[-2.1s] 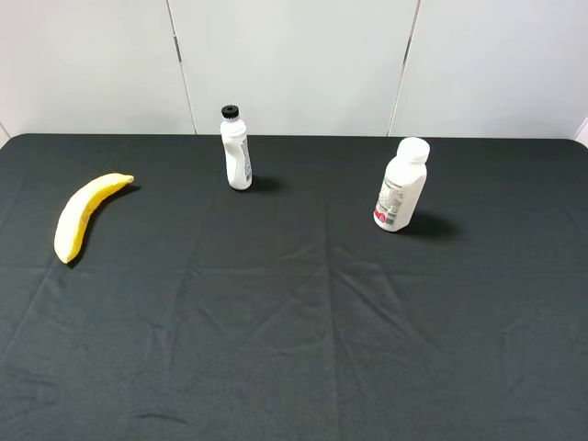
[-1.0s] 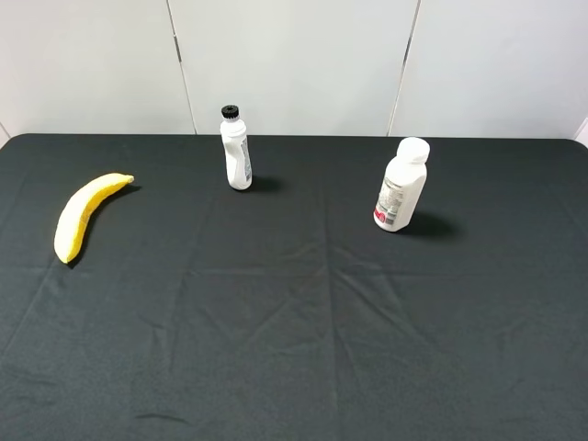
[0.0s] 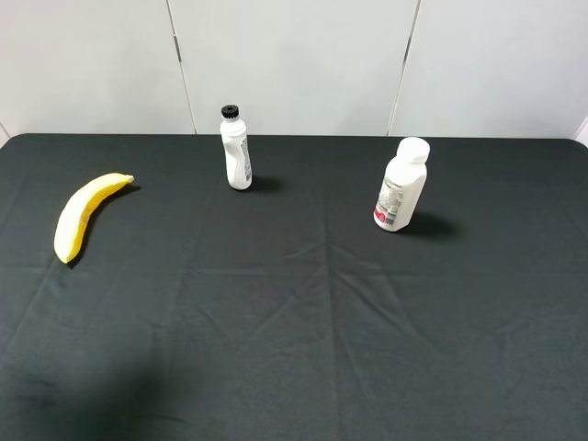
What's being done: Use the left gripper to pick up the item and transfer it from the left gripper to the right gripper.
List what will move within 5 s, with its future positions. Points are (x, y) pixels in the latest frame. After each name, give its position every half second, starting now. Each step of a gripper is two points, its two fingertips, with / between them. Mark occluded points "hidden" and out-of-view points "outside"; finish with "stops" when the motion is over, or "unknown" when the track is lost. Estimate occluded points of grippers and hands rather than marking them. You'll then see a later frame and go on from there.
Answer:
yellow banana: (84, 210) (84, 210) (84, 210) (84, 210) (82, 210) (74, 201) (56, 181) (39, 166) (77, 173) (153, 194) (192, 202)
left gripper: outside (41, 213)/(0, 220) (83, 232)/(10, 239) (93, 240)/(32, 247) (81, 240)/(47, 243) (69, 231)/(40, 233) (48, 213)/(17, 213) (17, 201)/(1, 196) (47, 207)/(24, 193) (111, 226)/(94, 207) (144, 233)/(129, 209)

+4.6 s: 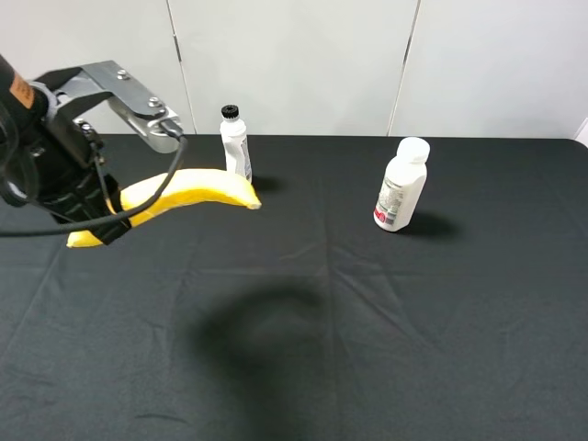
yellow banana: (167, 198) (202, 204) (222, 204) (231, 196) (235, 191) (235, 191) (235, 191) (235, 191) (233, 189) stops
left gripper: (123, 232)/(107, 210) (152, 234)/(137, 209) (170, 234)/(155, 207) (180, 228)/(164, 201) (184, 224)/(168, 198) (184, 224)/(168, 198) (184, 224)/(168, 198) (184, 224)/(168, 198) (186, 229)/(167, 194) (190, 245)/(162, 186) (176, 257)/(141, 185)
right gripper: outside outside (457, 157)/(503, 191) (429, 151)/(467, 186) (370, 149)/(404, 180) (306, 156)/(346, 179) (263, 165)/(304, 180) (266, 178)/(299, 186) (274, 182)/(290, 186) stops

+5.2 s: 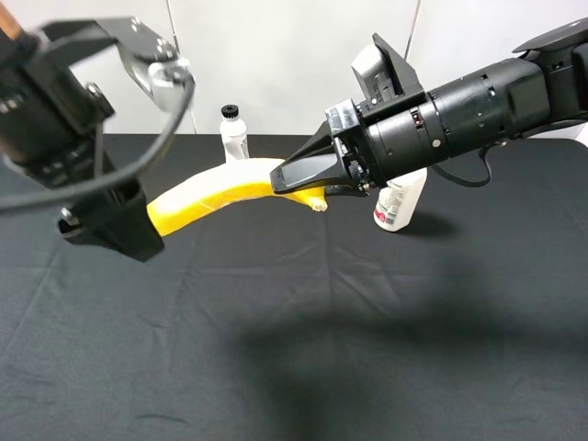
yellow banana: (230, 189) (230, 188) (233, 185) (241, 176) (244, 173) (252, 182) (273, 199) (327, 215) (401, 230) (458, 246) (452, 266)
left gripper: (155, 253)/(119, 182) (74, 204)/(18, 140) outside outside outside outside outside outside outside outside outside
right gripper: (274, 181)/(290, 186) (275, 179)/(291, 185) (277, 176)/(293, 183) (282, 171)/(296, 178) (284, 168)/(298, 176) (290, 176)/(304, 184) (310, 188)/(324, 198) (364, 201)/(379, 213) (436, 214)/(453, 231) (491, 227)/(512, 248) (480, 239)/(509, 265)

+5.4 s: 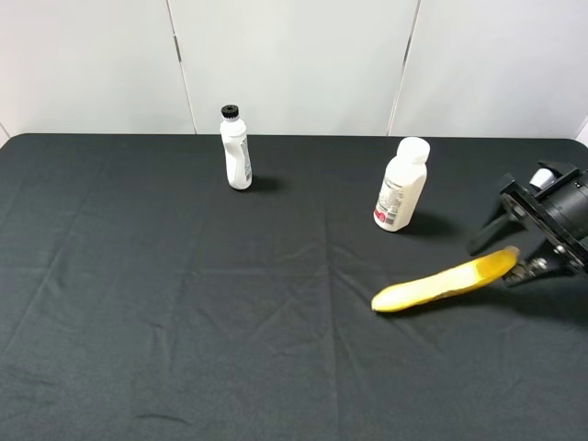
yellow banana: (447, 282) (438, 269) (433, 261) stops
right gripper: (471, 249)/(507, 279) (467, 246)/(511, 284) (481, 222)/(534, 259) (515, 177)/(576, 205) outside outside outside outside outside outside outside

